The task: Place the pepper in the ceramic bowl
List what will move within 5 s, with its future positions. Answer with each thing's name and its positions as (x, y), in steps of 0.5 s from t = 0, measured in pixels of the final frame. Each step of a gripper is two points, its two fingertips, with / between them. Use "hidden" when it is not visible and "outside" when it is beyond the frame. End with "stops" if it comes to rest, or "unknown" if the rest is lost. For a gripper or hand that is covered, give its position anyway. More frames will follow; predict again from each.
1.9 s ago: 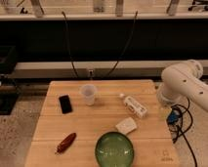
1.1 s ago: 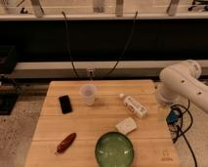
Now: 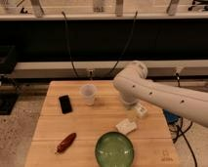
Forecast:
robot's right gripper: (131, 121)/(121, 99) (122, 122)/(110, 101) (113, 124)/(99, 105) (105, 126)/(90, 108) (98, 128)/(82, 113) (93, 132)/(76, 118) (90, 135)/(72, 123) (87, 137)/(68, 126) (83, 139)/(64, 129) (82, 141)/(62, 132) (82, 143)/(61, 134)

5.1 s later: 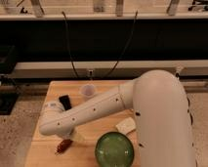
robot's right gripper: (81, 143)/(61, 135) (80, 144)/(59, 137) (79, 145)/(57, 139) (77, 146)/(55, 140) (77, 146)/(54, 141) stops

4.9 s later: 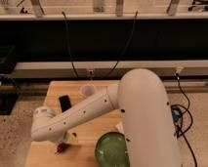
dark red pepper: (66, 143) (66, 143) (66, 143) (66, 143) (66, 143) (65, 143) (64, 143) (63, 143) stops
robot's right gripper: (76, 145)/(53, 141) (75, 144)/(55, 141) (76, 144)/(54, 141) (74, 144)/(57, 141) (74, 144)/(56, 141) (72, 144)/(58, 141) (72, 143)/(57, 139) (73, 144)/(54, 140) (69, 144)/(58, 141) (69, 143)/(57, 140) (69, 143)/(56, 139)

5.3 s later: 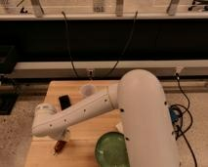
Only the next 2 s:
robot's right gripper: (69, 142)/(57, 138) (70, 142)/(57, 137) (71, 142)/(57, 136) (73, 143)/(53, 135) (73, 144)/(52, 136)

